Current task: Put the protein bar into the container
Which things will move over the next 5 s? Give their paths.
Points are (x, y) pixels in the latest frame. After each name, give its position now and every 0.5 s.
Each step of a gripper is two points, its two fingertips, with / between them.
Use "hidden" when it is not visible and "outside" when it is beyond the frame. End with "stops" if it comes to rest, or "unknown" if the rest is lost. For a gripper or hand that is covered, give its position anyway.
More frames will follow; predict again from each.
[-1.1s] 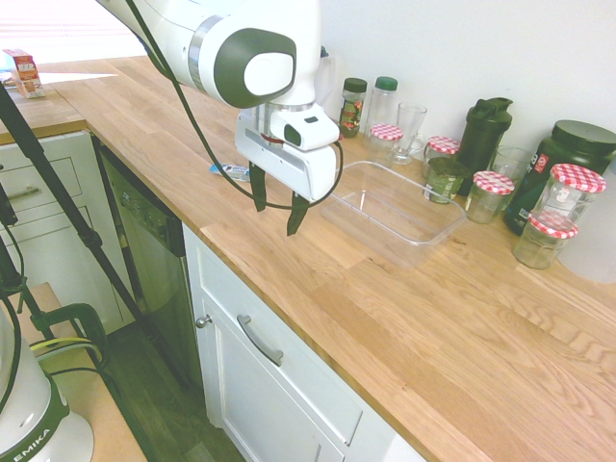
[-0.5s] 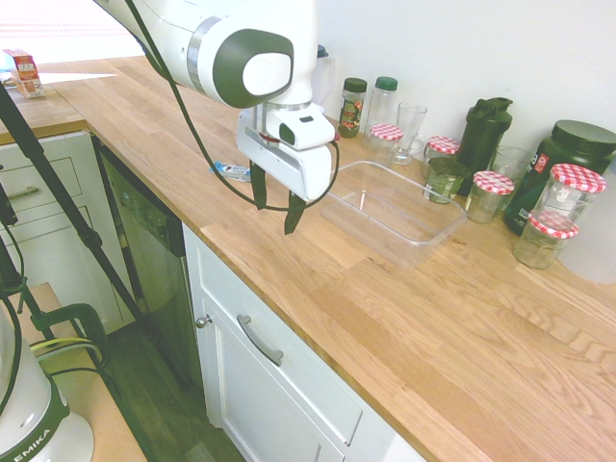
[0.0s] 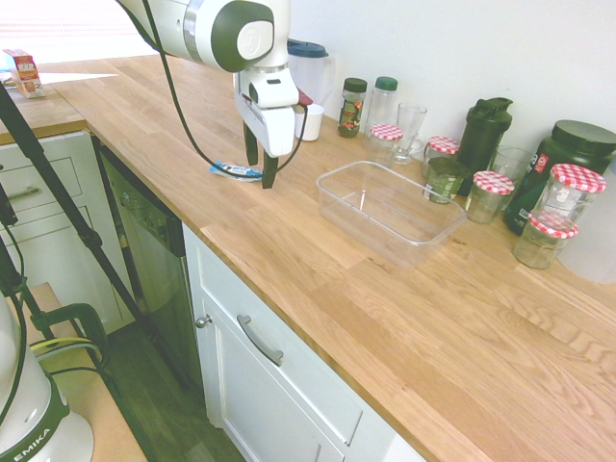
blue and white protein bar: (236, 172) (236, 172) (236, 172) (236, 172) (236, 172) (236, 171) (237, 171) (236, 170) (237, 168) (242, 162) (269, 136)
gripper: (269, 186)/(255, 164) (254, 166)/(238, 147) (250, 162)/(243, 144) (248, 159)/(243, 141) (245, 170)/(244, 153) (245, 177)/(245, 160) (245, 177)/(246, 160) (245, 174)/(246, 159) (246, 171)/(246, 166) (252, 165)/(252, 161) (282, 132)/(280, 129)

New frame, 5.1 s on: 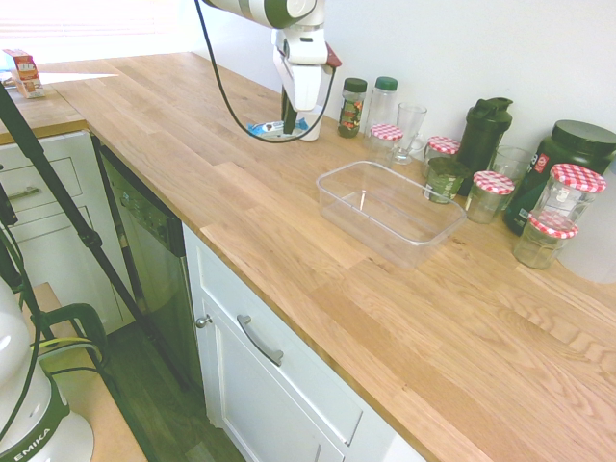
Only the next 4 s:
blue and white protein bar: (277, 128) (315, 138) (331, 158) (337, 173) (343, 184) (353, 186) (357, 191) (358, 198) (360, 204)
gripper: (295, 129)/(293, 125) (331, 140)/(329, 136) (344, 161)/(342, 157) (348, 175)/(346, 171) (352, 186)/(350, 182) (364, 188)/(362, 184) (370, 195)/(368, 191) (368, 204)/(367, 200) (368, 206)/(367, 202)

